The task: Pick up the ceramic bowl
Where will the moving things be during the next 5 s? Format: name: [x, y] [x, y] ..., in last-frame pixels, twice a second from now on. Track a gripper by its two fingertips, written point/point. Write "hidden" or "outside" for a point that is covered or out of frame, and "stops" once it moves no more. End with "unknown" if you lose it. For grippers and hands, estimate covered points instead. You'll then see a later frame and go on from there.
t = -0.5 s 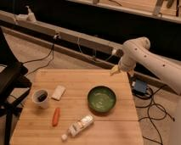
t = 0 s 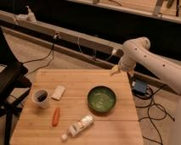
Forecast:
robot's right gripper: [114, 76]/[132, 76] [114, 76]/[132, 76] [114, 76]/[132, 76] [115, 76]/[131, 76] [116, 77]/[127, 77] [117, 76]/[128, 77] [116, 80]/[127, 80] [116, 80]/[127, 80] [117, 82]/[127, 82] [116, 83]/[126, 83] [117, 86]/[127, 86]

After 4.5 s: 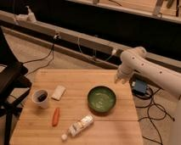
robot's right gripper: [116, 83]/[126, 83] [117, 86]/[127, 86] [116, 86]/[126, 85] [118, 86]/[128, 85] [116, 88]/[126, 87] [116, 87]/[125, 85] [116, 89]/[125, 88] [117, 90]/[126, 88] [112, 91]/[127, 89] [109, 94]/[124, 91] [111, 94]/[121, 92]

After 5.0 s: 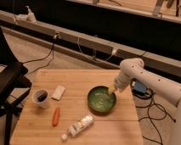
robot's right gripper: [111, 94]/[121, 92] [112, 98]/[121, 96] [112, 98]/[120, 96] [109, 99]/[121, 97] [105, 101]/[119, 98] [108, 101]/[117, 99] [108, 100]/[116, 99] [108, 102]/[116, 100] stops

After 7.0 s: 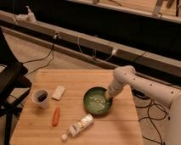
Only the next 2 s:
green ceramic bowl: [98, 101] [96, 99] [95, 96] [93, 93] [94, 95]
robot's right gripper: [109, 99]/[110, 98] [108, 94]/[109, 93] [106, 90]/[107, 90] [103, 88]/[108, 88] [103, 90]/[108, 89]

